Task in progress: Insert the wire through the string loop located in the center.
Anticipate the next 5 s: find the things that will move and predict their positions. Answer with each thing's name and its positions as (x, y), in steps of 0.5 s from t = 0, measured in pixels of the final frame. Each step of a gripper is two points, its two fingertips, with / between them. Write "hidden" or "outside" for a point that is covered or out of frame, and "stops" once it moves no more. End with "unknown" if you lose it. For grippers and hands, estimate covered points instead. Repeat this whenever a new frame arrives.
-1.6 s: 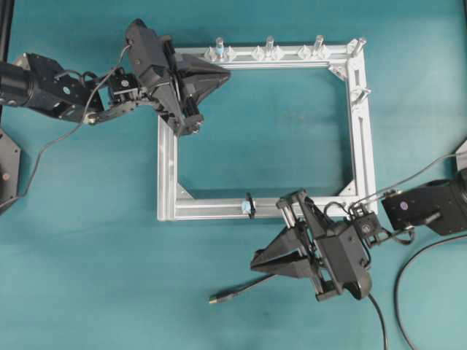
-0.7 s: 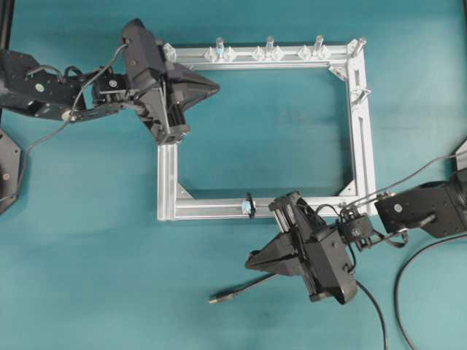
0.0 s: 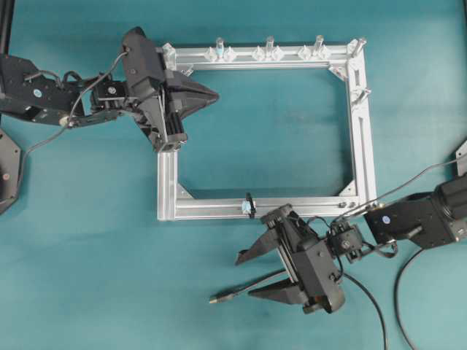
black wire with USB plug: (355, 281) (355, 281) (355, 281) (355, 281) (355, 281) (356, 281) (358, 281) (376, 272) (384, 270) (396, 263) (400, 253)
robot's right gripper: (254, 304)/(238, 267) (253, 302)/(238, 267) (250, 300)/(236, 268) (249, 302)/(236, 273) (255, 302)/(245, 273) (257, 296)/(255, 290) (258, 296)/(256, 290) (269, 292)/(267, 286) (276, 289)/(274, 282) (293, 267)/(291, 261) (301, 231)/(300, 225)

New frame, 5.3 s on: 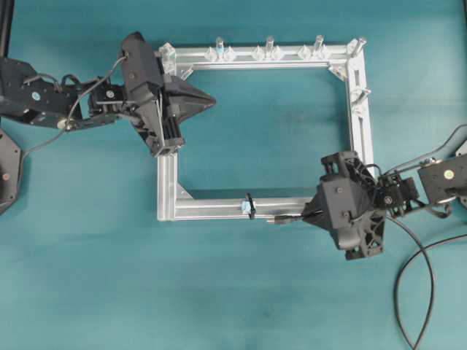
black wire with USB plug: (401, 249) (400, 246) (399, 244) (393, 242) (378, 241) (370, 239) stops
robot's left gripper: (212, 100)/(213, 104) (212, 101)/(213, 105) (212, 101)/(213, 105) (212, 101)/(213, 105) (213, 102)/(214, 106) (213, 103)/(214, 108) (214, 107)/(215, 112) (217, 119)/(219, 133) (200, 111)/(206, 159) (211, 159)/(211, 209) (217, 176)/(215, 226)
robot's right gripper: (305, 224)/(303, 218) (305, 214)/(304, 207) (304, 211)/(304, 204) (298, 210)/(297, 203) (274, 212)/(273, 205) (260, 212)/(259, 206) stops

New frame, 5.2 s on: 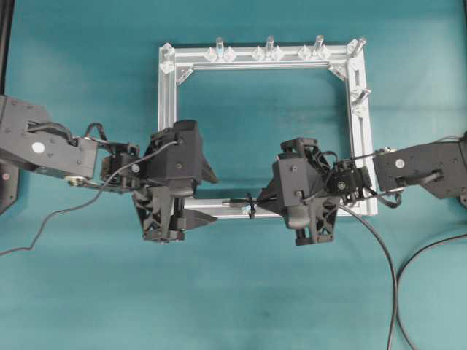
black wire with USB plug: (370, 238) (370, 238) (370, 238) (370, 238) (370, 238) (370, 238) (370, 238) (369, 238) (369, 238) (355, 238) (342, 238)
robot's left gripper: (217, 177)/(215, 226) (233, 182)/(233, 230) (236, 184)/(235, 231) (236, 191)/(236, 217) (238, 194)/(237, 208) (238, 194)/(237, 207) (238, 194)/(237, 208) (238, 193)/(238, 205) (238, 194)/(238, 205) (223, 192)/(222, 203) (200, 189)/(199, 201)
robot's right gripper: (258, 209)/(258, 203) (258, 210)/(258, 204) (258, 209)/(258, 203) (258, 209)/(258, 203) (258, 208)/(258, 202) (257, 209)/(256, 203) (257, 209)/(257, 203) (259, 225)/(258, 183) (259, 225)/(259, 183) (260, 224)/(260, 183) (266, 223)/(265, 181)

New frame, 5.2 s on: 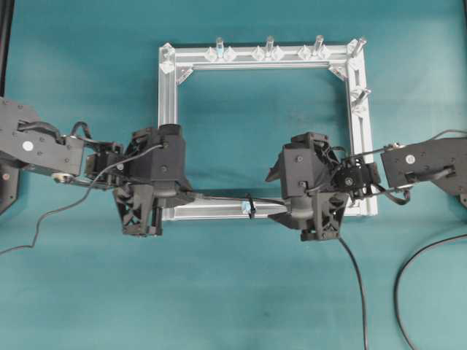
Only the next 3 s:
black wire with USB plug: (336, 238) (319, 236) (302, 236) (292, 236) (289, 237) stops
robot's left gripper: (192, 191)/(192, 203) (167, 189)/(167, 201) (139, 186)/(138, 198) (120, 183)/(119, 195) (119, 189)/(118, 200) (123, 198)/(123, 209) (126, 202)/(125, 212)

